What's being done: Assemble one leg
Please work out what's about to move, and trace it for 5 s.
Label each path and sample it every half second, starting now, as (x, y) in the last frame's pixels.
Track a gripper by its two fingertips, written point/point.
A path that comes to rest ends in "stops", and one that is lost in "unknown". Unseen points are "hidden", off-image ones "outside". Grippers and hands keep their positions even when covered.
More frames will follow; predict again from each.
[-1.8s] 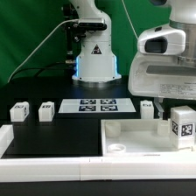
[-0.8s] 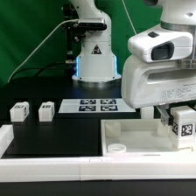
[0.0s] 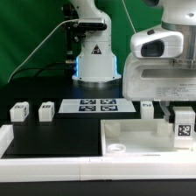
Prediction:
gripper: (174, 122)/(191, 122) (177, 119)/(194, 124) (184, 116)/(194, 124) (181, 112)/outside (171, 112)/outside (164, 118)/outside (162, 124)/outside (168, 123)/(188, 118) (171, 122)/(186, 119) (173, 119)/(190, 122) (181, 117)/(194, 124)

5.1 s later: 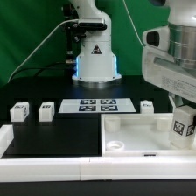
white table leg with markers: (183, 127) (184, 126) (179, 130) (178, 130) (178, 130) (178, 130) (177, 130) (176, 130) (180, 129) (178, 129) (175, 130)
white square tabletop: (146, 136) (146, 132) (144, 139) (144, 139) (144, 139) (144, 139) (143, 139) (141, 139) (144, 136) (143, 137) (142, 138)
gripper: (183, 117)/outside (189, 116)/(194, 125) (188, 113)/outside (173, 113)/outside (162, 119)/outside (157, 121)/(194, 121) (167, 122)/(185, 122) (169, 120)/(186, 123) (178, 119)/(191, 126) (191, 117)/outside (191, 114)/outside

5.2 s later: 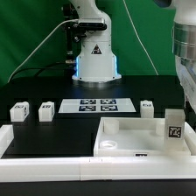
white table leg with markers: (174, 130) (174, 130) (174, 130) (174, 130) (174, 130) (174, 130) (174, 130) (172, 130) (171, 130) (176, 129) (181, 128)
white square tabletop: (141, 138) (141, 138) (141, 138) (141, 138) (141, 138) (141, 138) (141, 138) (140, 138) (140, 138) (142, 137) (145, 133)
gripper: (191, 113)/outside (183, 111)/outside (173, 112)/outside (163, 116)/outside (155, 121)/(193, 120) (154, 123)/(190, 119) (157, 124)/(183, 121) (162, 123)/(178, 121) (163, 122)/(180, 123) (170, 119)/(186, 124) (181, 117)/(192, 125)

